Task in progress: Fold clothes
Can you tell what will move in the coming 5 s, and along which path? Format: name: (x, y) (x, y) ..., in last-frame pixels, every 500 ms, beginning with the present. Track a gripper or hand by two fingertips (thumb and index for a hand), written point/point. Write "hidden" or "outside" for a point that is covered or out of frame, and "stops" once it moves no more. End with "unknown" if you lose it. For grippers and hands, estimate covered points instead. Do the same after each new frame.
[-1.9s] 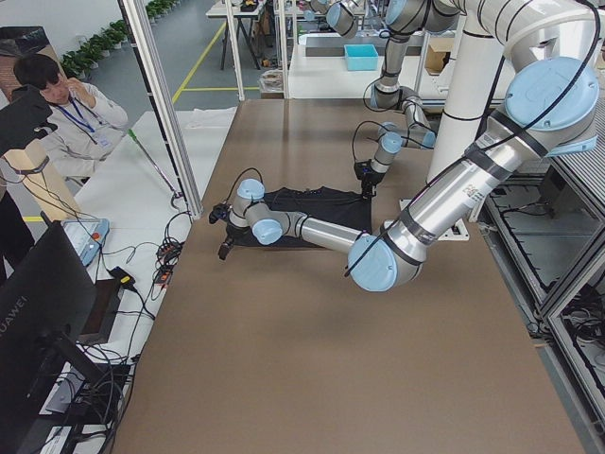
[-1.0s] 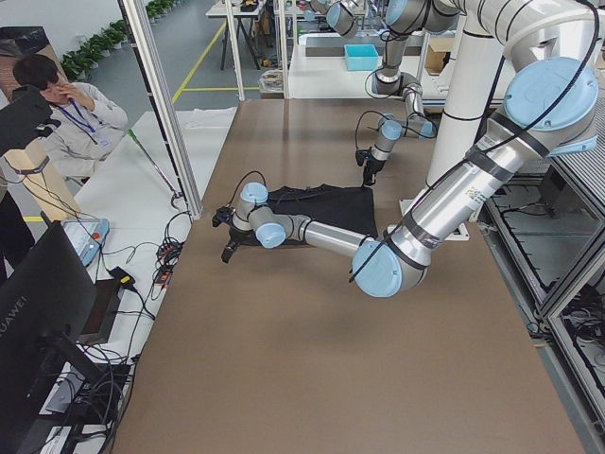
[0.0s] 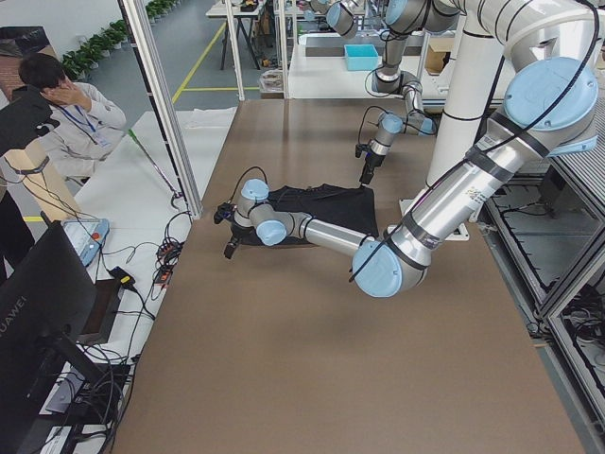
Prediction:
left gripper: (226, 257)/(230, 259) (279, 254)/(282, 254) (332, 251)/(334, 248) (366, 249)/(368, 245) (372, 248)/(373, 244) (374, 245)/(375, 241) (373, 240)/(374, 236) stops
right gripper: (360, 183)/(366, 184) (353, 181)/(358, 183) (346, 179)/(350, 181) (341, 178)/(345, 180) (341, 178)/(344, 180) (340, 180)/(344, 182) (339, 185)/(342, 187) (340, 187)/(344, 189) (341, 188)/(345, 190) (343, 190)/(347, 191) (346, 191)/(349, 192)
human hand on the right: (61, 100)/(45, 90) (63, 100)/(48, 89) (64, 99)/(50, 89) (65, 98)/(53, 88) (68, 97)/(57, 87) (70, 96)/(62, 86) (73, 94)/(66, 86) stops

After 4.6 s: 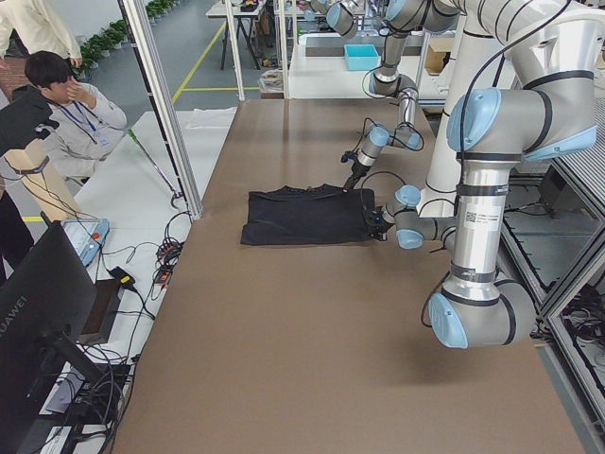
black T-shirt: (310, 216) (310, 216) (310, 216) (312, 215) (314, 213) (317, 212) (315, 209) (309, 207) (301, 206) (293, 205) (291, 207)
left gripper: (372, 239)/(372, 236) (372, 239)/(372, 236) (372, 238)/(372, 237) (373, 234)/(374, 233) (375, 229)/(376, 228) (376, 224)/(377, 223) (372, 202)/(373, 202) (344, 203)/(345, 203) (310, 209)/(312, 209) (277, 215)/(278, 215) (264, 219)/(266, 219)
right gripper: (343, 190)/(347, 192) (347, 191)/(350, 192) (350, 192)/(352, 193) (354, 188)/(356, 189) (359, 184)/(361, 185) (363, 180)/(365, 181) (365, 168)/(366, 169) (346, 167)/(347, 168) (322, 169)/(324, 170) (298, 170)/(300, 171) (289, 172)/(291, 172)
human hand on the right: (74, 96)/(69, 81) (72, 94)/(67, 83) (71, 93)/(65, 84) (72, 92)/(66, 84) (73, 92)/(68, 84) (74, 92)/(69, 83) (74, 92)/(69, 83) (86, 99)/(85, 94) (102, 108)/(104, 107) (117, 117)/(123, 119) (125, 123)/(132, 128)

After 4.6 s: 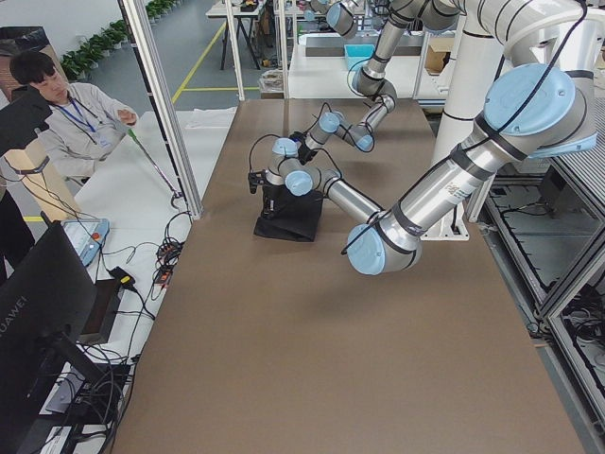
left gripper: (268, 217)/(269, 217) (263, 219)/(265, 219) (259, 222)/(261, 222) (256, 224)/(259, 224) (254, 226)/(258, 226) (251, 231)/(256, 231) (247, 238)/(252, 238) (243, 246)/(249, 246) (229, 285)/(235, 287) (208, 343)/(214, 346) (198, 372)/(204, 376)
right gripper: (292, 170)/(294, 171) (288, 172)/(290, 173) (284, 174)/(286, 175) (284, 177)/(287, 178) (285, 180)/(288, 182) (283, 178)/(286, 180) (278, 171)/(281, 173) (272, 164)/(276, 166) (276, 141)/(279, 143) (284, 109)/(288, 110) (288, 93)/(292, 94)
human hand on the right: (121, 119)/(129, 123) (127, 124)/(133, 130) (132, 130)/(137, 138) (133, 131)/(138, 140) (133, 131)/(138, 141) (133, 131)/(138, 141) (132, 131)/(138, 141) (132, 131)/(137, 141) (119, 134)/(124, 144) (100, 139)/(105, 150) (91, 142)/(95, 152)

